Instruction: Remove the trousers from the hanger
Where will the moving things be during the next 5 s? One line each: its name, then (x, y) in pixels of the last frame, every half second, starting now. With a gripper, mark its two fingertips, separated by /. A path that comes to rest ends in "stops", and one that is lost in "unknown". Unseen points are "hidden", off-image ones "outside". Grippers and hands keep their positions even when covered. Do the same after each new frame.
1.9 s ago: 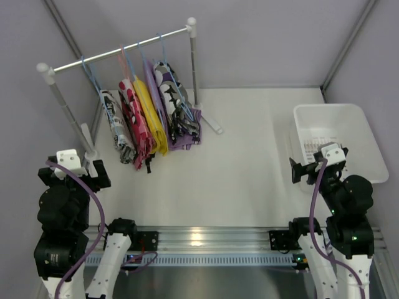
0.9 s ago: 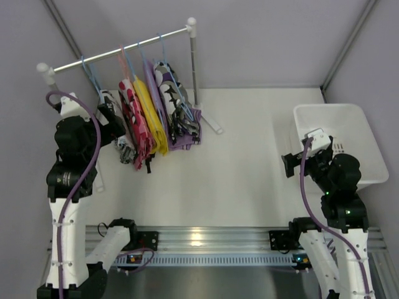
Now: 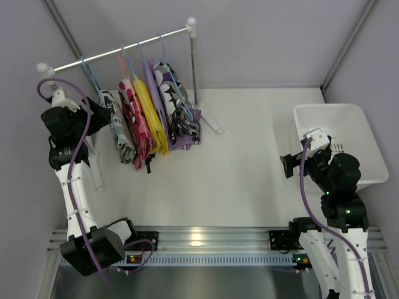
black-and-white newsprint trousers: (119, 128) (119, 128) (119, 128) (119, 129) (113, 120) (126, 144) (147, 173) (158, 191) (150, 176) (143, 150) (159, 144)
blue wire hanger: (100, 95) (100, 95) (102, 96) (102, 95) (93, 83) (105, 103) (135, 133) (154, 151) (146, 133) (140, 102) (169, 95)
robot's left gripper: (94, 119)/(110, 110) (107, 107)/(116, 102) (114, 106)/(120, 103) (117, 105)/(118, 105) (108, 93)/(108, 92) (119, 115)/(119, 115) (148, 155)/(148, 156) (157, 176)/(158, 176) (148, 158)/(148, 158) (134, 120)/(134, 120) (168, 117)/(168, 117)

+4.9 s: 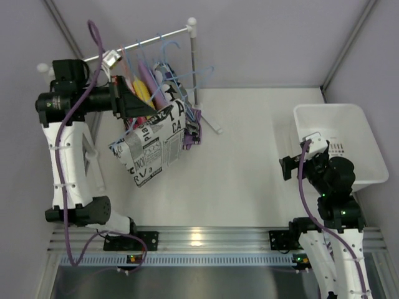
black-and-white newsprint trousers: (153, 144) (200, 148) (223, 143) (230, 134) (228, 128) (233, 129) (237, 129) (237, 130) (237, 128) stops
blue wire hanger: (163, 95) (209, 94) (232, 93) (237, 87) (236, 77) (240, 76) (243, 76) stops
robot's left gripper: (158, 112)/(158, 112) (206, 114)/(206, 114) (242, 104)/(243, 104) (244, 94)/(244, 94) (242, 86)/(242, 86) (245, 84)/(245, 84) (250, 84)/(250, 84) stops
robot's right gripper: (280, 159)/(305, 149) (281, 159)/(306, 149) (276, 162)/(299, 149) (266, 162)/(286, 144) (239, 174)/(254, 153) (234, 158)/(252, 141) (235, 152)/(255, 136) (231, 152)/(251, 135) (233, 145)/(254, 131) (238, 145)/(260, 131) (245, 147)/(267, 134)

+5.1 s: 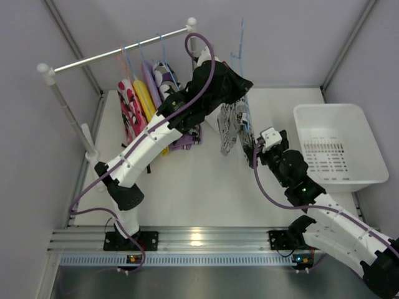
black-and-white newsprint trousers: (235, 126) (241, 126) (244, 128) (257, 120) (267, 100) (304, 74) (350, 109) (337, 142) stops
blue wire hanger: (243, 75) (246, 80) (248, 86) (249, 91) (240, 113) (233, 126) (230, 125) (229, 122) (228, 121) (190, 111) (136, 127)
robot's left gripper: (250, 84)/(251, 83) (254, 86)/(254, 85) (256, 91)/(256, 91) (254, 97)/(255, 97) (242, 122)/(242, 122) (230, 137)/(230, 137) (228, 135)/(228, 135) (225, 133)/(226, 133) (226, 136)/(226, 136) (178, 127)/(178, 127) (125, 144)/(125, 144)
robot's right gripper: (248, 145)/(269, 133) (243, 133)/(266, 121) (254, 118)/(263, 114) (267, 99)/(267, 99) (284, 61)/(285, 61) (334, 31)/(335, 31) outside (374, 106)/(375, 106) (334, 118)/(362, 123) (330, 106)/(361, 109) (294, 104)/(322, 101)

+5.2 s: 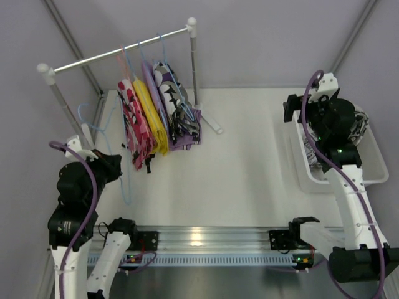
blue wire hanger: (113, 140) (95, 106) (90, 98) (83, 94) (78, 103) (81, 106) (83, 106) (82, 106) (79, 105) (75, 103) (73, 102)
robot's left gripper: (119, 156)/(119, 155) (102, 114)/(102, 114) (96, 99)/(96, 99) (83, 103)/(84, 103) (84, 114)/(84, 114) (74, 116)/(91, 108) (98, 107)/(117, 108) (133, 101)/(143, 100) (125, 94)/(132, 92) (129, 92)/(134, 91) (131, 93)/(135, 91)
robot's right gripper: (285, 103)/(312, 98) (285, 103)/(312, 98) (283, 108)/(310, 102) (281, 109)/(307, 103) (282, 106)/(309, 99) (282, 106)/(309, 99) (276, 107)/(302, 100) (274, 112)/(299, 105) (274, 114)/(299, 107) (274, 115)/(300, 108) (274, 118)/(299, 111)

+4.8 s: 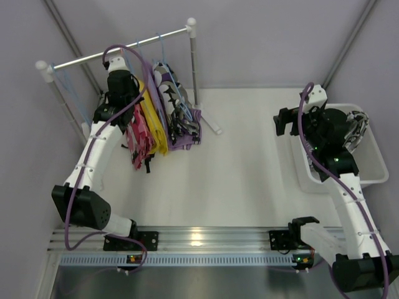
pink camouflage trousers: (137, 125) (137, 125) (135, 126) (132, 135) (134, 165) (150, 185) (165, 194) (185, 178) (228, 137) (231, 128) (242, 128)
pink wire hanger: (129, 84) (129, 84) (123, 85) (113, 92) (116, 125) (135, 146) (166, 152) (204, 138) (231, 91) (232, 80) (240, 75)
robot's left gripper: (131, 93)/(135, 92) (132, 92)/(135, 91) (129, 96)/(129, 96) (120, 97)/(121, 97) (123, 130)/(123, 130) (142, 156)/(142, 156) (164, 163)/(164, 163) (203, 156)/(203, 156) (238, 99)/(238, 99) (248, 87)/(248, 87) (256, 81)/(256, 81)
robot's right gripper: (274, 117)/(300, 109) (274, 118)/(300, 111) (275, 120)/(301, 113) (275, 120)/(301, 113) (276, 120)/(302, 113) (277, 121)/(303, 114) (279, 121)/(305, 114) (281, 124)/(307, 118) (280, 134)/(307, 129) (264, 161)/(284, 144) (249, 173)/(263, 152)

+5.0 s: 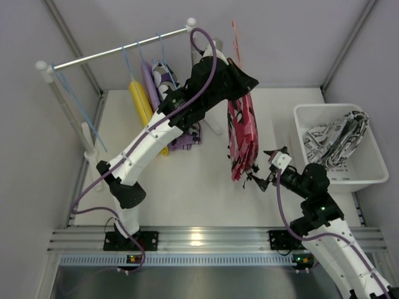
pink camouflage trousers: (243, 128) (240, 128) (240, 126) (244, 127) (244, 136) (261, 109) (312, 81) (330, 97) (345, 111) (349, 129) (340, 140)
pink wire hanger: (240, 75) (242, 76) (241, 74) (240, 75) (237, 92) (232, 108) (228, 120) (229, 119) (228, 118) stops
robot's left gripper: (256, 81)/(256, 81) (259, 82)/(259, 82) (260, 79)/(260, 78) (256, 82)/(257, 82) (248, 96)/(248, 96) (241, 113)/(241, 113) (234, 128)/(235, 128) (237, 125)/(238, 125) (235, 122)/(235, 122) stops
robot's right gripper: (248, 173)/(263, 152) (235, 165)/(251, 145) (232, 148)/(252, 131) (248, 135)/(255, 130) (256, 123)/(258, 123) (279, 93)/(281, 92) (341, 55)/(344, 55) (365, 61)/(367, 61) (380, 79)/(383, 79) outside (345, 113)/(346, 112)

